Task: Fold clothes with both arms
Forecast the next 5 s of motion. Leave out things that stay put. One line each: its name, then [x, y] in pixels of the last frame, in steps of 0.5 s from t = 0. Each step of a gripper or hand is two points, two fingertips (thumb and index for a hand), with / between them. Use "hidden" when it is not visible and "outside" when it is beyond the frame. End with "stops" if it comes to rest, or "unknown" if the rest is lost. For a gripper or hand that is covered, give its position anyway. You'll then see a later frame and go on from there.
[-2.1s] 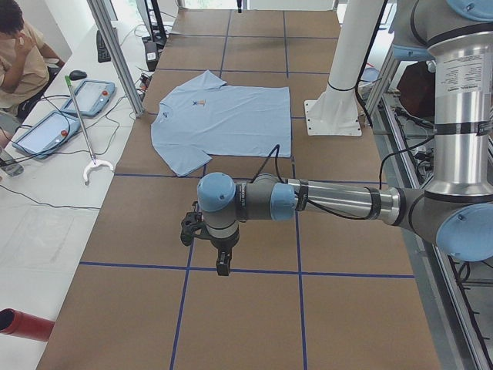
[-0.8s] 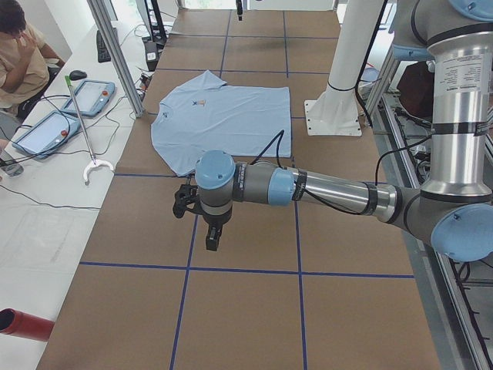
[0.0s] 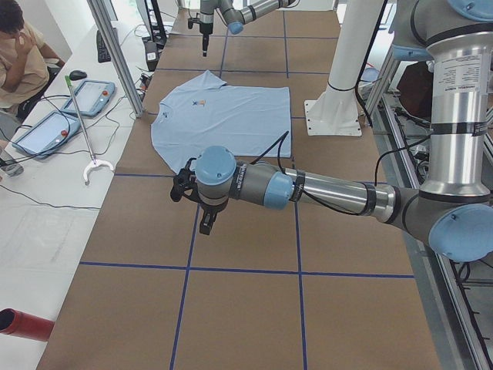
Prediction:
robot's left gripper: [208, 227]/[218, 201] [207, 226]/[217, 200] [207, 226]/[217, 200] [207, 225]/[218, 199] [208, 226]/[218, 200] [208, 226]/[218, 200] [208, 225]/[218, 199] [195, 200]/[203, 176] [189, 185]/[194, 165] [185, 178]/[189, 162] [183, 177]/[186, 164]
robot's right gripper: [207, 54]/[207, 48] [204, 68]/[206, 61] [205, 71]/[207, 66] [207, 73]/[208, 69] [207, 76]/[207, 76] [200, 94]/[200, 94] [195, 99]/[197, 98] [199, 93]/[204, 88] [210, 79]/[214, 76] [215, 74]/[219, 71] [215, 73]/[219, 70]

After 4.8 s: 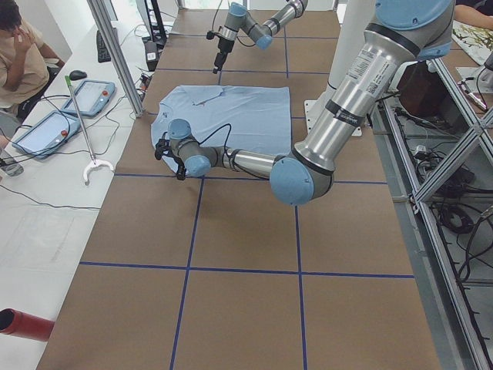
robot's left gripper: [183, 178]/[187, 163] [180, 177]/[183, 166] [177, 177]/[180, 168] [178, 176]/[179, 172] [181, 156]/[181, 156] [188, 135]/[188, 135] [186, 129]/[186, 129] [193, 120]/[193, 116] [209, 119]/[208, 103] [222, 123]/[222, 108] [223, 125]/[223, 108]
robot's right gripper: [215, 74]/[219, 70] [216, 73]/[219, 70] [215, 73]/[219, 70] [215, 73]/[219, 70] [215, 73]/[219, 70] [215, 73]/[219, 70] [215, 73]/[219, 70] [215, 72]/[219, 69] [231, 73]/[237, 71] [269, 87]/[276, 81] [283, 89]/[290, 84]

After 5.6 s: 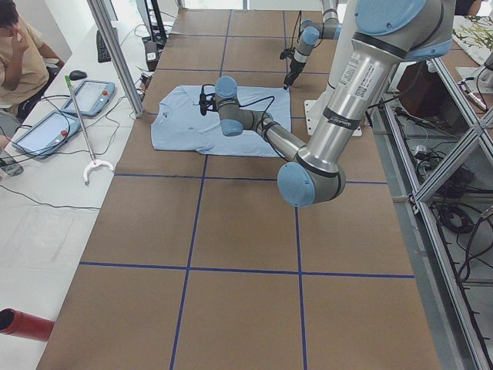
robot's left gripper: [224, 125]/[223, 108] [224, 125]/[223, 109] [224, 125]/[223, 108] [251, 133]/[248, 116] [285, 152]/[280, 138] [296, 159]/[292, 149] [295, 157]/[292, 149] [292, 158]/[289, 150] [291, 157]/[288, 151] [286, 150]/[286, 150] [297, 134]/[297, 134]
robot's right gripper: [286, 90]/[290, 86] [286, 91]/[290, 87] [288, 89]/[288, 89] [286, 86]/[286, 86] [286, 85]/[286, 85] [286, 85]/[286, 85] [286, 85]/[286, 85] [286, 85]/[286, 85] [286, 85]/[286, 85] [286, 85]/[286, 85] [291, 76]/[291, 76]

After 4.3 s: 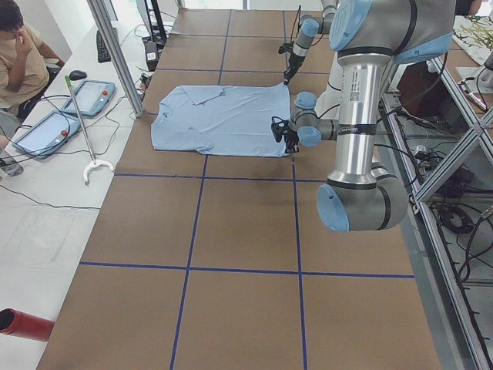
light blue t-shirt: [223, 121] [223, 120] [223, 119] [223, 118] [214, 118] [206, 118] stops
person's hand: [16, 37]/[18, 31] [16, 37]/[19, 31] [17, 37]/[19, 31] [17, 37]/[19, 31] [26, 43]/[30, 38] [33, 48]/[39, 43] [33, 48]/[40, 43] [34, 47]/[41, 43] [36, 49]/[44, 46] [42, 53]/[50, 53] [47, 57]/[56, 60]
robot's left gripper: [287, 152]/[287, 152] [292, 141]/[292, 140] [301, 123]/[301, 123] [267, 118]/[267, 117] [228, 125]/[228, 125] [198, 135]/[198, 135] [188, 139]/[188, 139] [185, 141]/[185, 141] [184, 145]/[184, 140] [190, 135]/[190, 128] [197, 125]/[197, 116]
robot's right gripper: [286, 85]/[286, 85] [288, 81]/[288, 81] [291, 66]/[291, 66] [263, 65]/[263, 65] [223, 64]/[223, 64] [201, 73]/[201, 73] [196, 78]/[196, 78] [192, 81]/[193, 81] [190, 82]/[192, 80] [199, 77]/[205, 74] [225, 78]/[233, 75]

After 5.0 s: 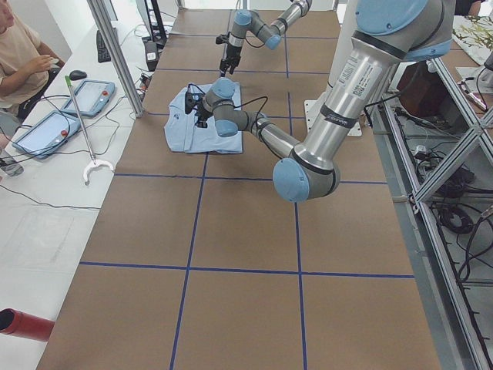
light blue t-shirt: [205, 119] [205, 119] [205, 119] [212, 116] [224, 112] [261, 99] [265, 98] stops
person's hand: [48, 57]/[56, 61] [51, 65]/[59, 68] [34, 49]/[41, 48] [32, 46]/[37, 44] [34, 49]/[39, 47] [34, 49]/[39, 48] [34, 49]/[39, 48] [34, 50]/[40, 48] [34, 50]/[40, 49] [36, 57]/[43, 58] [38, 69]/[45, 72]
robot's left gripper: [198, 125]/[198, 116] [199, 124]/[198, 115] [199, 123]/[198, 114] [198, 123]/[198, 114] [198, 122]/[198, 112] [200, 121]/[199, 109] [204, 116]/[203, 104] [225, 123]/[222, 112] [258, 134]/[254, 124] [271, 134]/[267, 124] [271, 135]/[267, 126]
robot's right gripper: [226, 79]/[234, 76] [233, 86]/[241, 82] [235, 86]/[241, 83] [238, 85]/[239, 85] [261, 77]/[261, 77] [304, 71]/[304, 71] [318, 72]/[319, 67] [297, 73]/[302, 67] [263, 66]/[271, 62] [255, 64]/[263, 61] [255, 63]/[263, 60]

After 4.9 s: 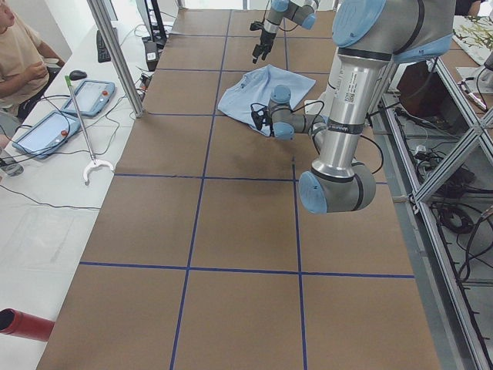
light blue t-shirt: [267, 98] [267, 98] [267, 98] [267, 98] [263, 99] [257, 102] [247, 106] [231, 114] [226, 116] stops
person's hand: [39, 64]/[45, 66] [34, 89]/[42, 92] [31, 96]/[38, 101] [29, 101]/[34, 107] [28, 103]/[32, 109] [28, 103]/[32, 109] [28, 103]/[32, 109] [28, 103]/[32, 109] [28, 88]/[33, 91] [28, 66]/[34, 67] [26, 47]/[31, 44]
robot's left gripper: [271, 135]/[267, 126] [272, 135]/[268, 127] [272, 136]/[268, 128] [271, 137]/[268, 129] [269, 132]/[269, 132] [252, 133]/[252, 132] [205, 125]/[205, 124] [174, 128]/[174, 127] [182, 123]/[181, 114] [187, 123]/[186, 113] [189, 124]/[188, 114]
robot's right gripper: [255, 63]/[263, 60] [256, 63]/[264, 59] [256, 62]/[264, 59] [257, 62]/[265, 59] [257, 62]/[265, 59] [257, 62]/[266, 59] [257, 65]/[265, 63] [257, 69]/[266, 67] [259, 78]/[267, 76] [263, 92]/[271, 88] [264, 95]/[271, 91]

